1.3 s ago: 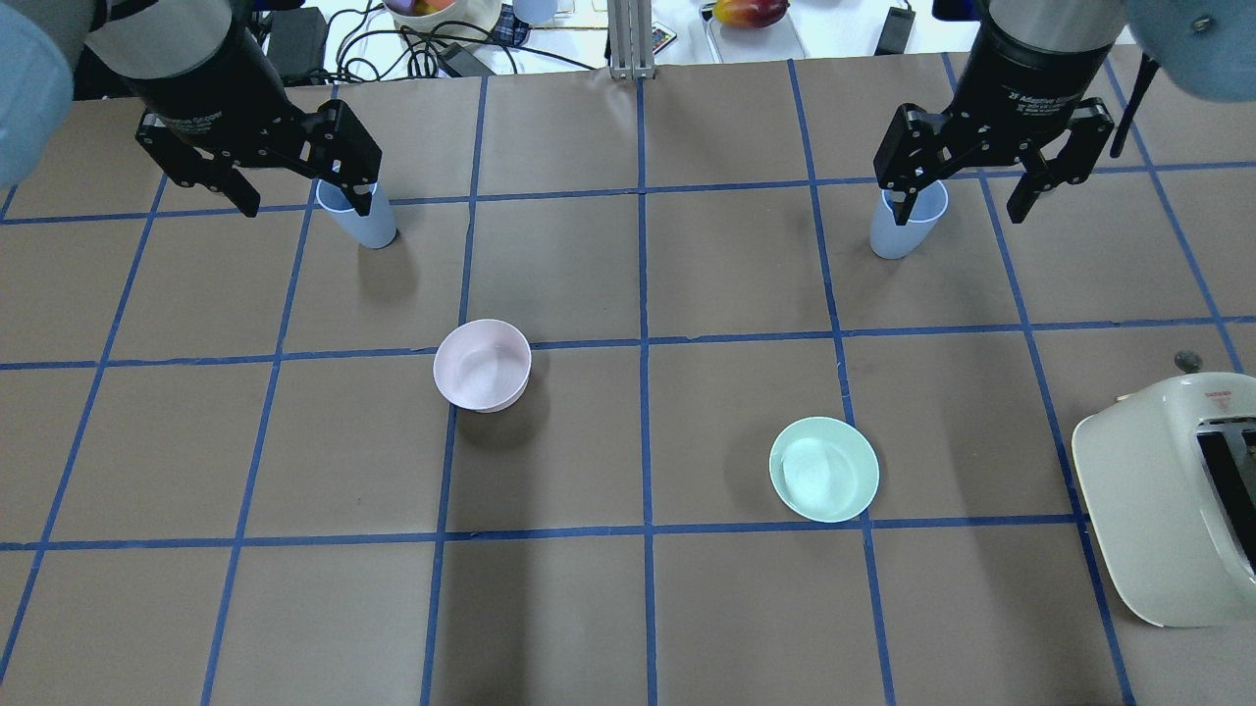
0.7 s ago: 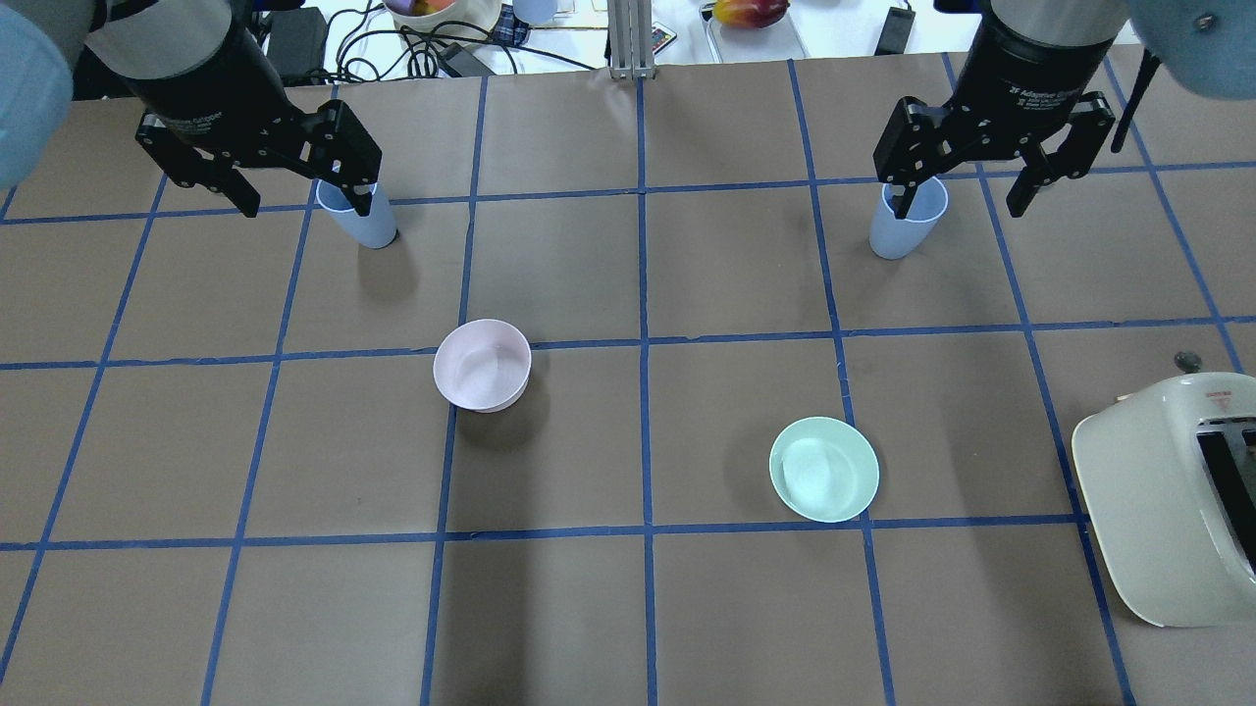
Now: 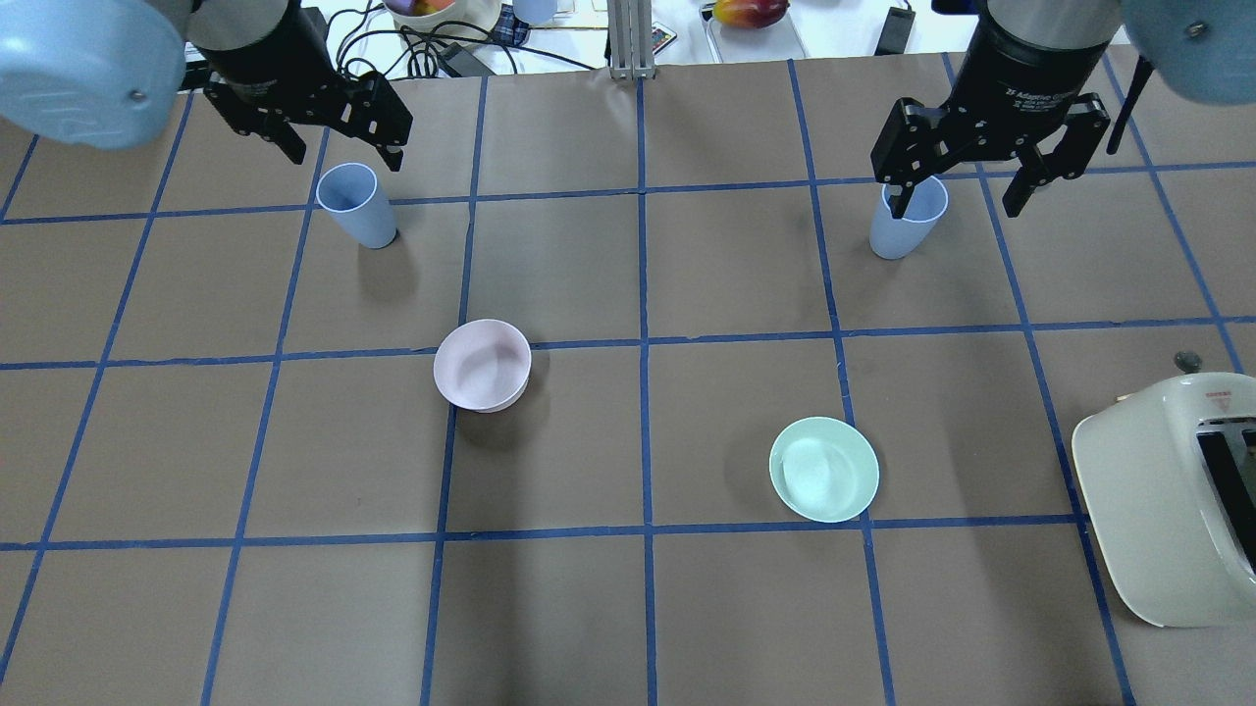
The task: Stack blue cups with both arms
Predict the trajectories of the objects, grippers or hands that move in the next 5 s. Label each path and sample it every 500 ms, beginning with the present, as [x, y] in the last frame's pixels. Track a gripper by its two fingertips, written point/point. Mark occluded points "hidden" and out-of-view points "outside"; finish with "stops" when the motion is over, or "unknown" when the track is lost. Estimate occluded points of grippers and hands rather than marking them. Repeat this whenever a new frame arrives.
blue cup: [359, 206] [359, 206] [359, 206] [358, 202] [409, 188] [544, 207] [595, 227] [618, 241] [641, 255] stops
blue cup: [907, 214] [907, 214] [907, 214] [907, 214] [907, 214] [907, 214] [891, 201] [870, 185] [850, 169] [766, 187] [674, 210]
robot's left gripper: [308, 158]/[396, 163] [353, 156]/[422, 166] [361, 188]/[415, 195] [387, 197]/[392, 198] [417, 174]/[421, 174] [575, 189]/[579, 189] [653, 232]/[659, 233] [621, 235]/[672, 238] [514, 267]/[603, 278] [342, 303]/[448, 309] [314, 231]/[416, 234]
robot's right gripper: [897, 212]/[1001, 211] [897, 173]/[996, 172] [926, 134]/[1012, 131] [938, 159]/[1013, 154] [925, 195]/[995, 191] [923, 214]/[974, 212] [949, 213]/[953, 213] [959, 192]/[964, 192] [899, 168]/[903, 169] [763, 180]/[768, 181] [686, 213]/[691, 214]

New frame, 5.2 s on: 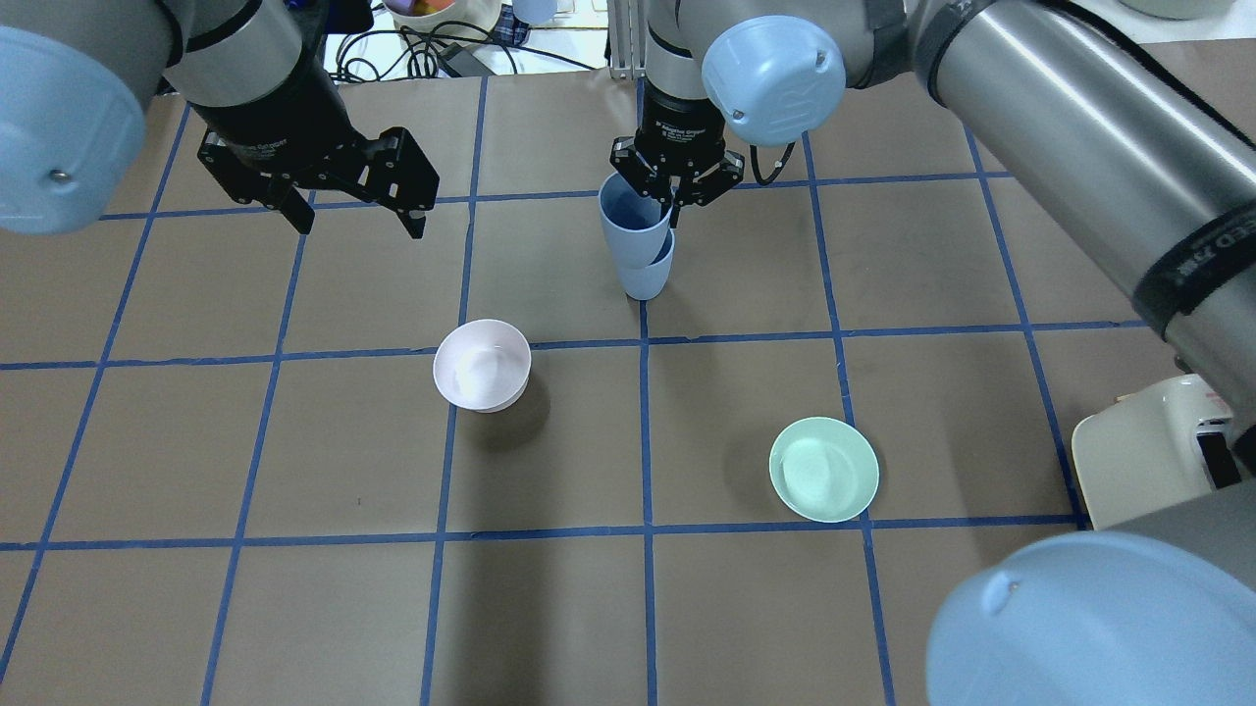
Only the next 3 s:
robot's right gripper: [669, 220]/[674, 221] [664, 223]/[669, 224] [667, 225]/[672, 226] [670, 217]/[675, 217] [661, 209]/[687, 214] [693, 160]/[766, 174] [814, 148]/[908, 156]

